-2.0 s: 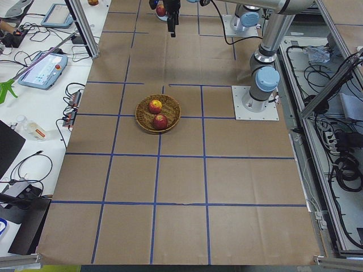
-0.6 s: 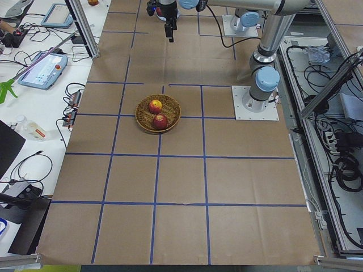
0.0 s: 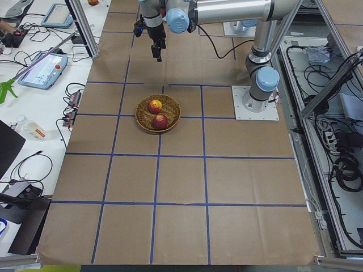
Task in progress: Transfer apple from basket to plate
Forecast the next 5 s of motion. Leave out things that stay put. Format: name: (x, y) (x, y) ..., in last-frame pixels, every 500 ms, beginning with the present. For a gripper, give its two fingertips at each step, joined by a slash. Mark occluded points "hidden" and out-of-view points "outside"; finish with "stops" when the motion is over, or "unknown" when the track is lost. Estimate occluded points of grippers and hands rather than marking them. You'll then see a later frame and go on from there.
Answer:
red-yellow apple: (155, 107) (155, 107) (155, 107) (155, 107) (155, 107) (155, 107) (156, 107) (156, 106) (155, 98) (158, 76) (160, 58)
robot's left gripper: (160, 62)/(164, 50) (153, 84)/(158, 71) (149, 101)/(156, 89) (149, 106)/(156, 94) (150, 111)/(157, 99) (150, 112)/(158, 101) (152, 113)/(160, 102) (155, 113)/(160, 105) (154, 106)/(158, 99) (158, 84)/(162, 77) (160, 60)/(162, 53)

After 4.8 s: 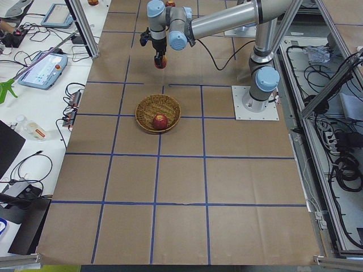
red-yellow apple: (161, 62) (159, 53) (159, 47) (160, 49) (162, 51) stops
robot's left gripper: (161, 69)/(163, 62) (158, 51)/(160, 45) (160, 53)/(161, 47) (163, 56)/(164, 51) (163, 57)/(165, 52) (162, 56)/(164, 48) (159, 48)/(161, 38) (165, 44)/(167, 33) (172, 41)/(175, 30) (176, 37)/(178, 26) (176, 37)/(179, 25)
robot's right gripper: outside outside outside outside outside outside outside outside (168, 7)/outside (158, 34)/(160, 25) (158, 46)/(159, 37)

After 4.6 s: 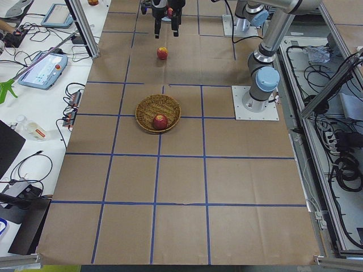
red-yellow apple: (162, 53) (162, 53) (162, 53) (162, 53) (161, 49) (159, 39) (160, 19) (162, 5) hidden hidden (168, 3)
robot's right gripper: (157, 40)/(159, 31) (158, 48)/(159, 39) (160, 55)/(162, 46) (162, 58)/(163, 49) (162, 58)/(163, 51) (159, 47)/(160, 41) (160, 18)/(160, 12) outside outside (170, 3)/outside (169, 4)/outside

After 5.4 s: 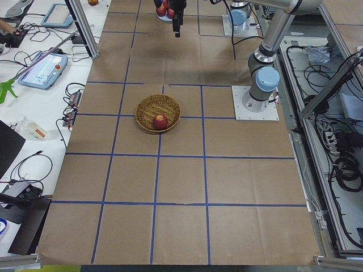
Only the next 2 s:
robot's right gripper: (169, 2)/outside outside outside outside outside

